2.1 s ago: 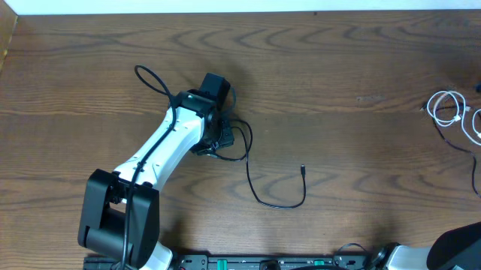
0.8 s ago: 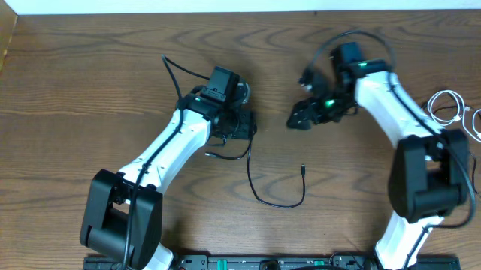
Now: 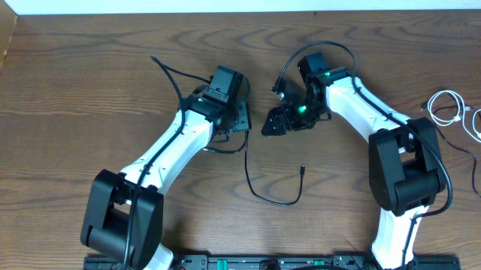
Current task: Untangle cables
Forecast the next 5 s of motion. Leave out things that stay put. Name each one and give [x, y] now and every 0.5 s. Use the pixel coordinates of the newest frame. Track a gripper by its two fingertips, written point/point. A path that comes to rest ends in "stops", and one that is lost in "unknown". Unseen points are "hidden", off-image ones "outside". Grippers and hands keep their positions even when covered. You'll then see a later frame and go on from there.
black USB cable: [254, 164] [252, 160] [252, 160] [242, 156] [246, 141] [278, 113] [289, 100] [292, 108] [294, 114] [302, 132] [352, 119]
robot's left gripper: [229, 120]/[247, 118] [224, 109]/[241, 101] [224, 106]/[236, 99] [235, 94]/[236, 94] [268, 90]/[269, 90] [299, 55]/[300, 55] [309, 57]/[310, 56] [318, 64]/[319, 63] [327, 67]/[328, 67] [306, 99]/[316, 95] [244, 135]/[258, 134]
robot's right gripper: [263, 132]/[281, 129] [274, 147]/[294, 145] [277, 152]/[298, 150] [277, 154]/[298, 151] [280, 151]/[296, 148] [316, 127]/[328, 121] [314, 121]/[320, 103] [313, 106]/[319, 90] [315, 100]/[317, 96] [328, 104]/[328, 104] [383, 101]/[383, 101]

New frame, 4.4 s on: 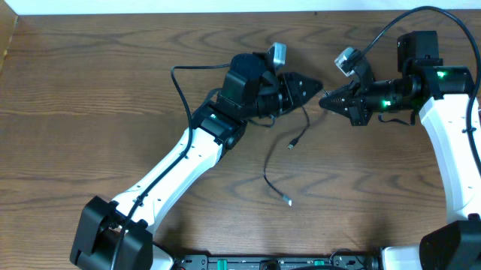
black USB cable: [292, 134] [342, 122] [392, 109] [429, 105] [441, 105] [439, 103] [439, 103] [439, 103] [440, 110] [442, 122] [444, 133]
coiled white cable: [455, 114] [455, 114] [455, 114] [456, 120] [457, 124] [457, 125] [457, 124] [457, 124] [458, 126] [458, 128] [459, 130]
robot's left gripper: [314, 89]/[322, 85] [257, 129]/[271, 128] [222, 139]/[237, 138] stops
robot's right gripper: [321, 103]/[321, 103] [372, 104]/[372, 104] [441, 73]/[441, 73] outside outside outside outside [477, 88]/outside [476, 131]/[476, 131] [476, 181]/[477, 182] [463, 195]/[467, 199]

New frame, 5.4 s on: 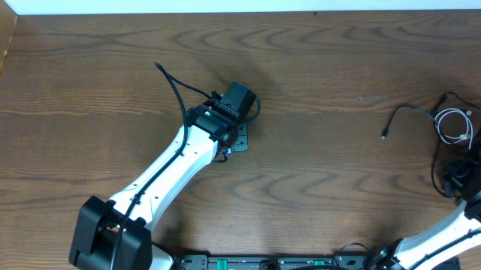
black USB cable: [436, 144] [428, 146] [428, 142] [428, 138] [428, 137] [428, 136] [428, 136] [428, 136] [428, 125] [452, 109] [441, 115]
robot's right gripper: [453, 198]/[465, 209] [452, 196]/[478, 219] [452, 189]/outside [468, 128]/outside [477, 95]/outside [471, 105]/outside [473, 106]/outside [479, 124]/outside [462, 129]/[463, 130] outside outside

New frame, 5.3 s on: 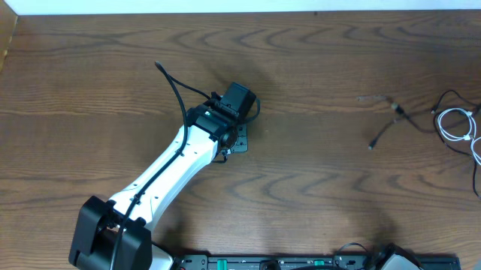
black USB cable: [434, 119] [450, 180] [452, 197] [461, 158] [462, 128] stops
robot's left gripper: [221, 141]/[236, 141] [221, 141]/[236, 141] [221, 141]/[236, 141] [220, 141]/[236, 141] [221, 141]/[236, 141] [222, 134]/[244, 133] [224, 123]/[249, 122] [182, 135]/[207, 129] [168, 169]/[194, 164] [165, 176]/[192, 171] [145, 177]/[185, 170]
robot's right gripper: outside outside outside outside [475, 88]/outside [434, 74]/[466, 99] [358, 75]/[395, 81] [336, 112]/[374, 113] [346, 147]/[385, 152] [353, 152]/[393, 159] [363, 162]/[405, 168]

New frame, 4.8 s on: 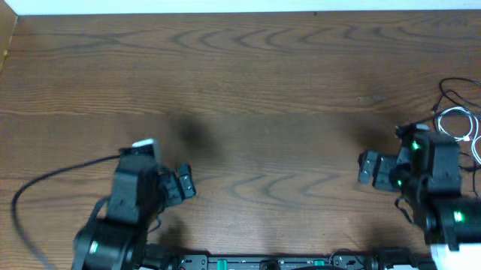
robot's right gripper: [361, 157]/[403, 163] [362, 166]/[404, 173] [362, 167]/[404, 173] [362, 167]/[404, 173] [362, 167]/[404, 173] [364, 166]/[407, 173] [359, 147]/[402, 148] [357, 142]/[400, 139] [356, 146]/[398, 142] [351, 152]/[392, 149] [352, 153]/[395, 148]

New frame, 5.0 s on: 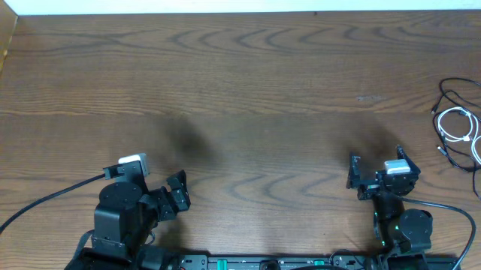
robot's left gripper: [143, 179]/[183, 172] [143, 179]/[183, 172] [143, 179]/[183, 172] [143, 179]/[183, 173] [136, 185]/[174, 175] [142, 170]/[175, 161] [139, 154]/[174, 149] [138, 151]/[177, 151] [138, 152]/[177, 151] [152, 150]/[191, 154] [154, 150]/[192, 155]

